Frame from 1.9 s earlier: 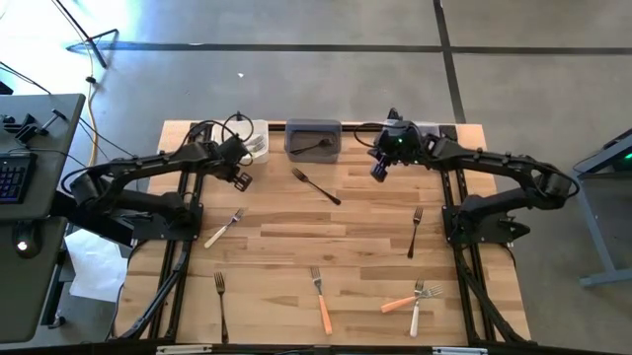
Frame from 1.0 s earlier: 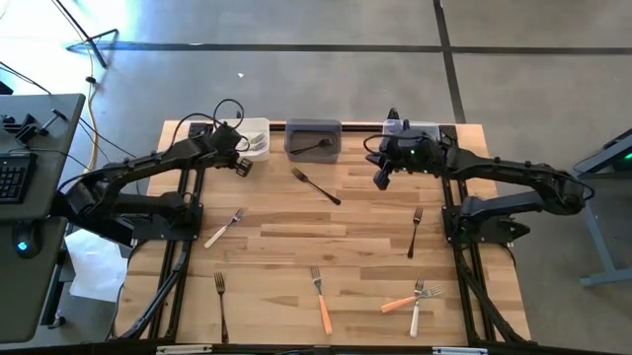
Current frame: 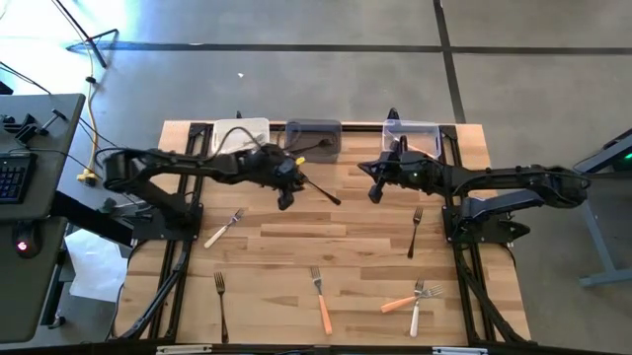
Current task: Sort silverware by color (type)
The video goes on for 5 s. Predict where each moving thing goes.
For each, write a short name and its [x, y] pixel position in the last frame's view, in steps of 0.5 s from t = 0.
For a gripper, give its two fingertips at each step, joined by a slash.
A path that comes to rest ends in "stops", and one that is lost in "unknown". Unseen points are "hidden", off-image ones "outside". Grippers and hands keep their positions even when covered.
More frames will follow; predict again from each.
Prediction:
black fork: [415, 232] [415, 232] [415, 232] [415, 232] [413, 232] [408, 222] [371, 200] [353, 187] [342, 176] [332, 166] [332, 165]
robot's left gripper: [304, 184]/[305, 188] [313, 184]/[314, 186] [316, 185]/[316, 185] [316, 185]/[316, 185] [316, 185]/[316, 185] [316, 181]/[316, 181] [310, 178]/[310, 178] [315, 175]/[315, 178] [327, 164]/[327, 175] [336, 167]/[335, 178] [338, 164]/[337, 175]
robot's right gripper: [359, 164]/[359, 164] [382, 196]/[382, 196] [414, 233]/[416, 233] [416, 229]/[422, 229] [411, 229]/[415, 229] [409, 218]/[410, 218] [372, 198]/[372, 198] [335, 171]/[335, 171] [332, 165]/[332, 165] stops

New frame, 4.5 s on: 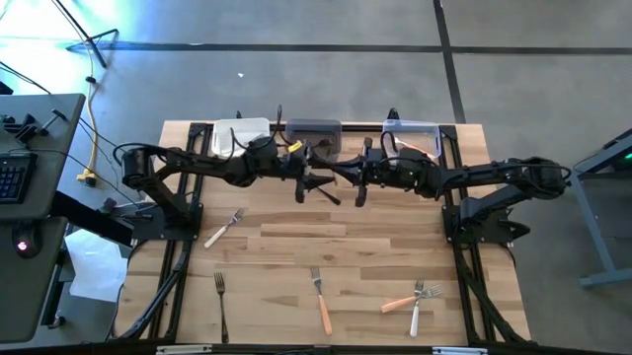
black fork: [332, 166] [332, 165] [332, 163] [331, 156] [321, 132] [313, 133] [310, 140] stops
robot's left gripper: [336, 167]/[335, 178] [338, 164]/[337, 175] [338, 167]/[338, 168] [337, 159]/[336, 159] [319, 145]/[319, 145] [303, 137]/[303, 137] [305, 141]/[305, 141] [302, 146]/[302, 146] [301, 146]/[301, 148] [301, 129]/[303, 135] [288, 139]/[288, 139]
robot's right gripper: [332, 166]/[332, 166] [332, 165]/[332, 165] [332, 164]/[332, 164] [333, 162]/[335, 155] [347, 156]/[352, 146] [351, 156]/[356, 147] [351, 157]/[355, 147] [351, 157]/[355, 147] [351, 157]/[355, 147] [354, 154]/[359, 144] [344, 157]/[344, 157]

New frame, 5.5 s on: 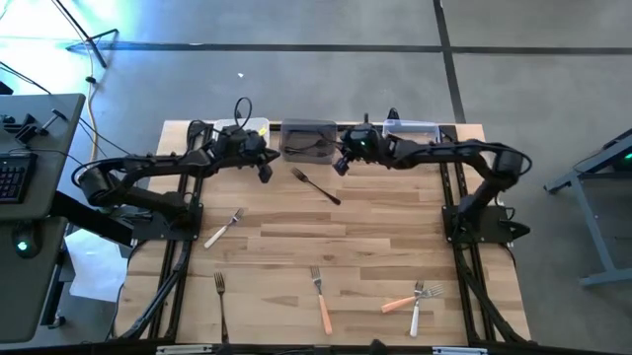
white-handled fork: [224, 228] [224, 228] [224, 228] [224, 228] [224, 228] [224, 228] [224, 228] [224, 228] [233, 218] [233, 163] [244, 137]
robot's left gripper: [281, 153]/[281, 153] [278, 157]/[278, 157] [278, 156]/[278, 156] [268, 171]/[268, 171] [223, 211]/[223, 211] [225, 225]/[230, 229] [227, 220]/[233, 224] [227, 224]/[229, 226] [238, 213]/[238, 214] [236, 153]/[236, 153] [252, 134]/[252, 134]
robot's right gripper: [336, 144]/[336, 144] [331, 132]/[331, 132] [337, 124]/[337, 124] [347, 116]/[347, 116] [346, 130]/[346, 130] [344, 135]/[344, 135] stops

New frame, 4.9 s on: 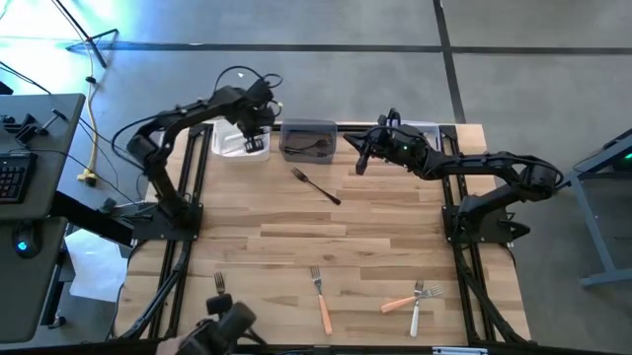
robot's left gripper: [254, 132]/[254, 132] [250, 138]/[250, 138] [248, 140]/[249, 142] [245, 127]/[248, 133] [282, 140]/[283, 142] [296, 155]/[296, 155] [298, 155]/[298, 155] [300, 157]/[300, 157] stops
robot's right gripper: [344, 136]/[344, 136] [344, 137]/[344, 137] [344, 138]/[344, 138] [354, 157]/[354, 157] [380, 212]/[380, 212] [383, 241]/[386, 240] [368, 253]/[380, 248] [391, 297]/[407, 302] [399, 303]/[415, 301] [400, 298]/[404, 284] [412, 306]/[408, 289]

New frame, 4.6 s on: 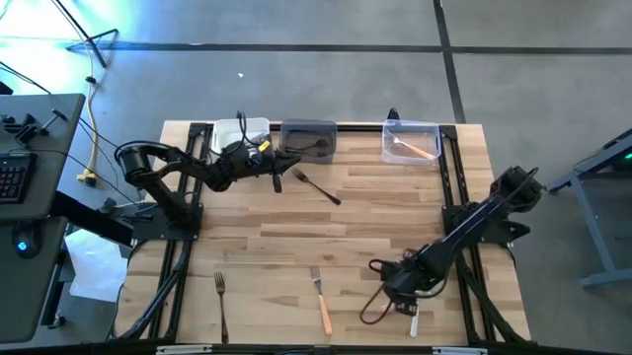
orange-handled fork: hidden hidden [409, 299] [408, 294] [403, 268] [398, 243] [398, 231] [397, 220] [397, 209] hidden hidden
robot's left gripper: [302, 158]/[302, 158] [302, 161]/[302, 161] [302, 161]/[302, 161] [302, 161]/[302, 161] [303, 163]/[303, 163] [302, 157]/[302, 157] [302, 158]/[302, 158] [301, 160]/[301, 160] [302, 162]/[302, 162] [305, 170]/[305, 170] [304, 172]/[304, 172]
robot's right gripper: [402, 297]/[404, 282] [412, 309]/[408, 292] [411, 306]/[408, 294] [407, 301]/[407, 297] [411, 287]/[411, 284] [400, 239]/[401, 237] [389, 208]/[391, 209] [391, 204]/[399, 205] [399, 206]/[396, 193] [399, 220]/[388, 211] [399, 219]/[392, 215]

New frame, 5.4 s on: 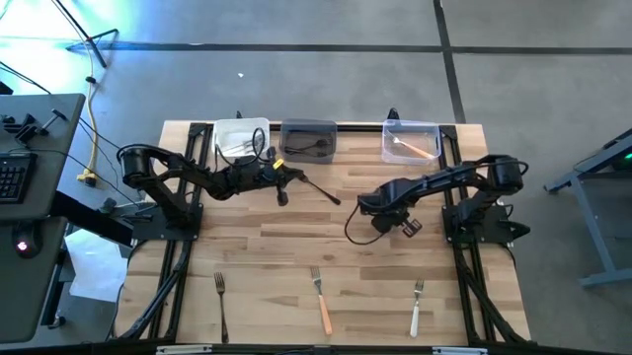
orange-handled fork: hidden [393, 202] [400, 179] [408, 155] [412, 147] stops
robot's left gripper: [304, 173]/[304, 173] [304, 171]/[304, 171] [303, 170]/[303, 170] [303, 171]/[303, 171] [303, 170]/[303, 170] [303, 170]/[303, 170] [302, 170]/[302, 170] [295, 184]/[295, 184] [270, 213]/[270, 213] [235, 252]/[235, 252] [220, 299]/[222, 299]
robot's right gripper: [393, 218]/[392, 217] [383, 203]/[382, 202] [389, 146]/[389, 145] [401, 136]/[401, 136] [403, 141]/[403, 141] [405, 138]/[408, 132] [396, 123]/[397, 121] [375, 161]/[375, 161] [360, 155]/[360, 155] [348, 151]/[348, 151] [345, 149]/[345, 149]

